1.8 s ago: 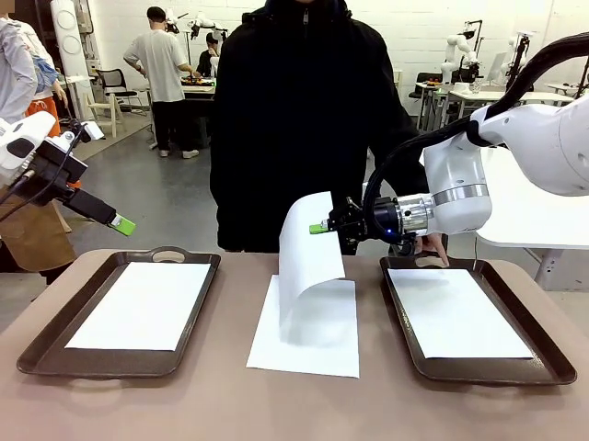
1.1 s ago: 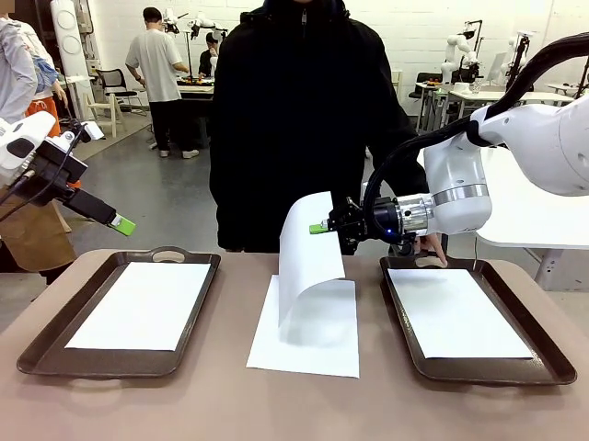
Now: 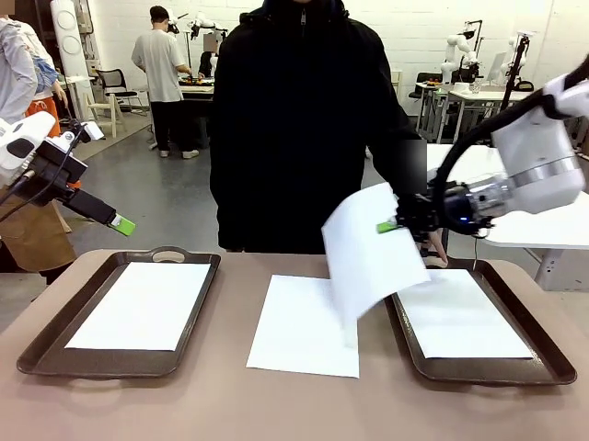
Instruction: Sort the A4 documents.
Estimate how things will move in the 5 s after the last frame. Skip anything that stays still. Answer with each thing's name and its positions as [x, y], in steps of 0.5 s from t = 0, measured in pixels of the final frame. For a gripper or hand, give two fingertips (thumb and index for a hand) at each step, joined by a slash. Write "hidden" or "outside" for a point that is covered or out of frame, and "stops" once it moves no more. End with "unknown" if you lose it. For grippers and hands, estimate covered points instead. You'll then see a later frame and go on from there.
white A4 sheet: [363, 251] [422, 273] [436, 289] [446, 291] [454, 300] [458, 304] [459, 305] [460, 305] stops
hand on the right: [418, 252]/[446, 265] [418, 247]/[446, 260] [418, 243]/[445, 255] [419, 244]/[446, 255] [420, 247]/[447, 254] [421, 248]/[448, 254] [422, 247]/[450, 256] [423, 246]/[452, 257] [424, 244]/[453, 255] [400, 240]/[422, 248] [361, 241]/[368, 245]
robot's right gripper: [373, 231]/[373, 231] [420, 247]/[420, 247] [446, 268]/[446, 268] [457, 274]/[457, 274] [469, 289]/[469, 289] [477, 299]/[476, 299] [475, 300]/[470, 296] [490, 299]/[473, 286] [510, 298]/[481, 282] [518, 292]/[487, 278] [518, 292]/[487, 278]

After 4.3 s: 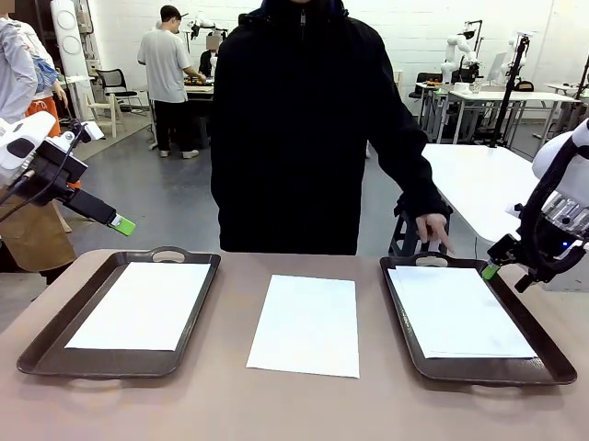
white A4 sheet: [307, 324] [307, 324] [307, 324] [307, 324] [307, 324] [307, 324] [307, 324] [307, 324] [309, 322] [312, 317] [314, 313]
hand on the left: outside [238, 253]/[233, 258] [240, 251]/[235, 257] [239, 251]/[235, 257] [240, 251]/[235, 257] [241, 253]/[236, 258] [246, 236]/[246, 244] [257, 248]/[255, 264] [270, 262]/[265, 281] [282, 266]/[277, 280] [294, 270]/[288, 279]
hand on the right: [424, 242]/[454, 253] [364, 237]/[374, 241] [355, 246]/[360, 253] [355, 248]/[360, 255] [356, 248]/[361, 255] [357, 250]/[363, 255] [350, 238]/[359, 245] [342, 251]/[357, 267] [338, 263]/[356, 285] [338, 263]/[353, 287] [337, 263]/[351, 288]
robot's right gripper: [516, 293]/[486, 279] [518, 292]/[487, 278] [518, 292]/[487, 278] [518, 292]/[487, 278] [517, 276]/[488, 267] [497, 220]/[484, 234] [512, 214]/[511, 232] [495, 217]/[498, 229] stops

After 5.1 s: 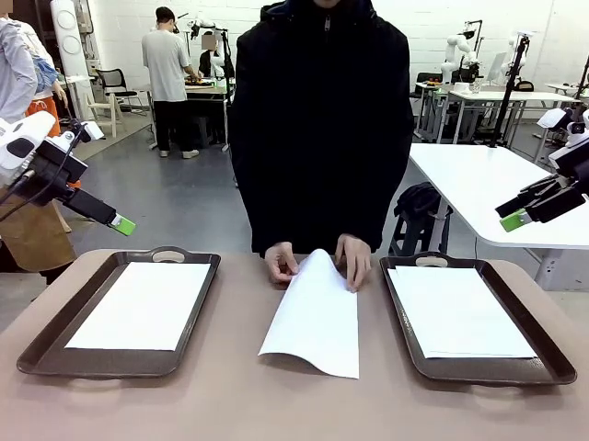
white A4 sheet: [315, 312] [297, 309] [287, 280] [292, 245] [290, 222] [298, 225] [298, 224] [302, 228] [305, 227] [309, 226] [309, 225]
hand on the left: [296, 271]/[290, 278] [278, 260]/[273, 262] [262, 243]/[275, 232] [264, 226]/[277, 220] [263, 219]/[277, 214] [269, 215]/[284, 210] [250, 219]/[257, 219] [179, 244]/[153, 260] [179, 245]/[156, 263] [184, 239]/[159, 254] [186, 236]/[159, 248]
hand on the right: [337, 263]/[351, 289] [333, 255]/[347, 278] [326, 249]/[335, 265] [329, 231]/[337, 236] [331, 218]/[324, 226] [335, 219]/[331, 215] [334, 219]/[331, 214] [334, 219]/[332, 215] [336, 219]/[334, 214] [342, 218]/[341, 213] [345, 217]/[344, 212]
robot's left gripper: [132, 231]/[117, 223] [132, 231]/[117, 223] [132, 231]/[117, 223] [132, 231]/[117, 223] [132, 231]/[117, 223] [132, 231]/[117, 223] [132, 231]/[117, 223] [132, 231]/[117, 223] [132, 231]/[117, 223] [134, 232]/[119, 224] [189, 222]/[174, 228]

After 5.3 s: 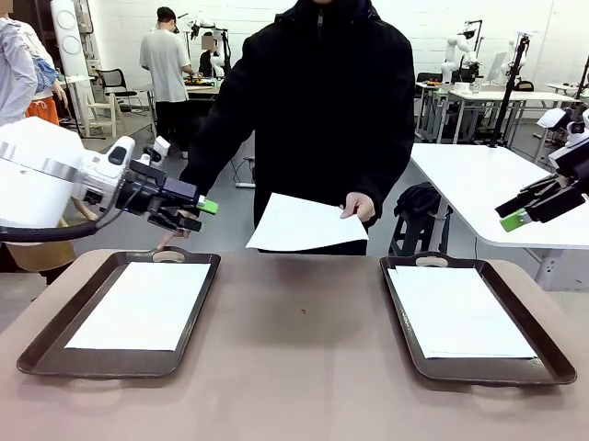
white A4 sheet: [306, 223] [303, 226] [302, 228] [302, 229] [303, 228] [305, 226] [305, 227] [299, 235] [294, 243] [286, 246] [278, 249]
hand on the right: [342, 217]/[342, 211] [341, 219]/[341, 212] [340, 219]/[340, 213] [339, 220]/[340, 214] [340, 219]/[341, 214] [341, 218]/[342, 213] [342, 218]/[344, 213] [347, 221]/[350, 221] [351, 225]/[357, 229] [355, 233]/[361, 238] [360, 243]/[366, 247]
robot's left gripper: [216, 212]/[203, 228] [245, 205]/[237, 233] [266, 202]/[262, 236] [277, 208]/[273, 244] [285, 217]/[281, 246] [287, 223]/[284, 239] [286, 231]/[286, 231] stops

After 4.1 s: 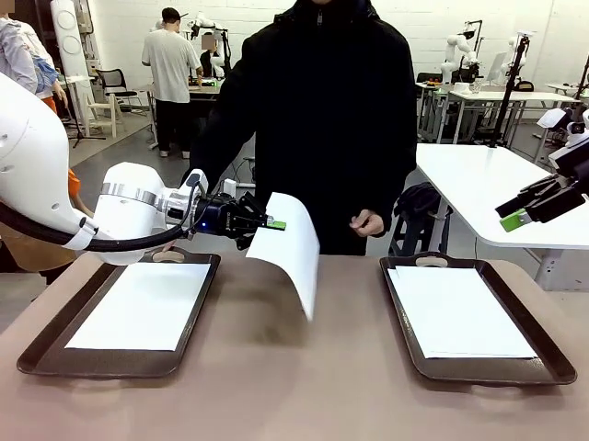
white A4 sheet: [293, 244] [284, 247] [276, 250] [257, 254] [197, 268] [167, 279] [161, 285] [156, 291] [144, 300] stops
hand on the right: [352, 226]/[358, 231] [356, 235]/[362, 240] [361, 244]/[367, 249] [364, 252]/[370, 256] [363, 252]/[370, 256] [362, 252]/[369, 256] [361, 252]/[368, 257] [363, 255]/[370, 258] [364, 255]/[371, 259] [364, 255]/[372, 259] outside
robot's left gripper: [286, 230]/[286, 230] [286, 230]/[286, 230] [284, 227]/[284, 228] [247, 232]/[247, 232] [187, 246]/[187, 247] [166, 252]/[166, 253] [159, 265]/[159, 265] [141, 278]/[141, 278] [127, 285]/[127, 285] [123, 293]/[123, 293] [121, 300]/[120, 300]

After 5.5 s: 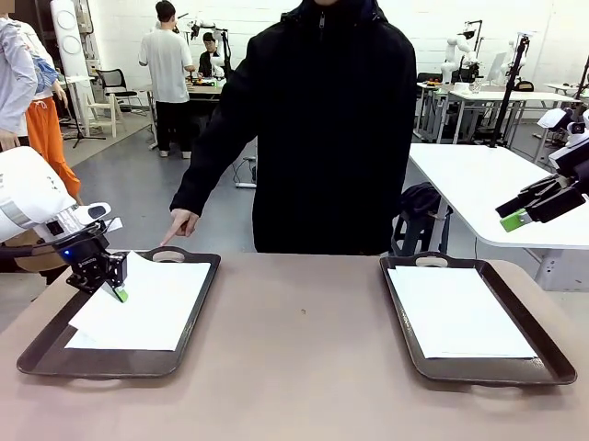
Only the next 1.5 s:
hand on the left: [188, 235]/[161, 245] [195, 226]/[172, 237] [238, 240]/[229, 246] [260, 249]/[255, 253]
robot's left gripper: [126, 299]/[115, 303] [128, 292]/[100, 299] [127, 288]/[93, 297] [128, 287]/[93, 296]

